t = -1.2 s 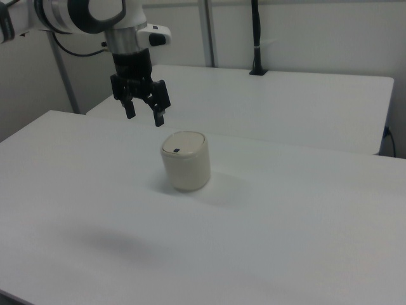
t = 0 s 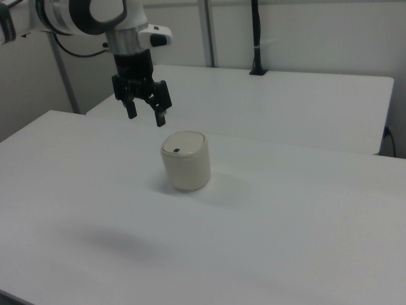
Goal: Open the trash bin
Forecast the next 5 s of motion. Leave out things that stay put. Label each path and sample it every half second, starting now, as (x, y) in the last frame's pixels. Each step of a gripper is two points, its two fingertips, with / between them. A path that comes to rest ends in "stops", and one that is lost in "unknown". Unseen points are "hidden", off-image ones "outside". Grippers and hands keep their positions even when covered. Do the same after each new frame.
cream trash bin lid: (184, 142) (184, 142) (184, 142) (184, 142) (184, 142) (184, 143) (184, 142) (185, 139) (187, 134) (187, 127) (187, 120)
gripper: (162, 125)/(135, 118) (165, 124)/(144, 119) (170, 121)/(170, 120) (182, 125)/(181, 125) (174, 140)/(174, 140) (177, 146)/(176, 146) (177, 146)/(177, 146) (177, 147)/(177, 147) (169, 133)/(167, 133) (154, 127)/(132, 123) (154, 128)/(131, 123)

